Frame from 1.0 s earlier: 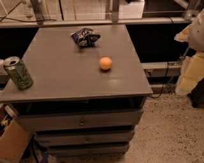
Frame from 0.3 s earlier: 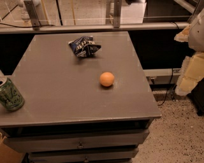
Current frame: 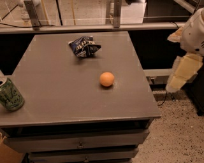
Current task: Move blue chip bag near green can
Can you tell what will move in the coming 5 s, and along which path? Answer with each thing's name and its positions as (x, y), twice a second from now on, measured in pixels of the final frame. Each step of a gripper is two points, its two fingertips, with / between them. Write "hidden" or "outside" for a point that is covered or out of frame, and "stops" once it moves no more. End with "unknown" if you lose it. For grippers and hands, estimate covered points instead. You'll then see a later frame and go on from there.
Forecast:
blue chip bag: (84, 47) (84, 47) (84, 47) (84, 47) (84, 47) (84, 47) (84, 47) (84, 47) (82, 48) (83, 47) (81, 44)
robot gripper: (169, 90)/(168, 39) (139, 82)/(141, 39) (120, 74)/(125, 35) (107, 69)/(114, 33) (96, 68)/(105, 34) (90, 65)/(100, 32) (84, 64)/(94, 32) (82, 59)/(89, 38) (83, 52)/(85, 44) (85, 46)/(87, 41) (84, 42)/(85, 38)

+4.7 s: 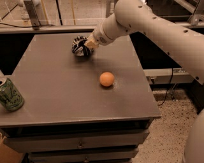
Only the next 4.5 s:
blue chip bag: (83, 46) (80, 43) (70, 45) (58, 52) (49, 63) (41, 71) (34, 79) (29, 85) (30, 89) (30, 93)
green can: (9, 94) (9, 94) (9, 94) (9, 94) (9, 94) (7, 95) (5, 96) (4, 97) stops
robot gripper: (85, 45)/(87, 40) (83, 41)/(85, 37) (74, 43)/(77, 37) (64, 48)/(67, 42) (54, 59)/(57, 53) (46, 67)/(49, 60) (38, 74)/(41, 67) (33, 82)/(37, 70) (34, 92)/(39, 65) (35, 102)/(41, 60)

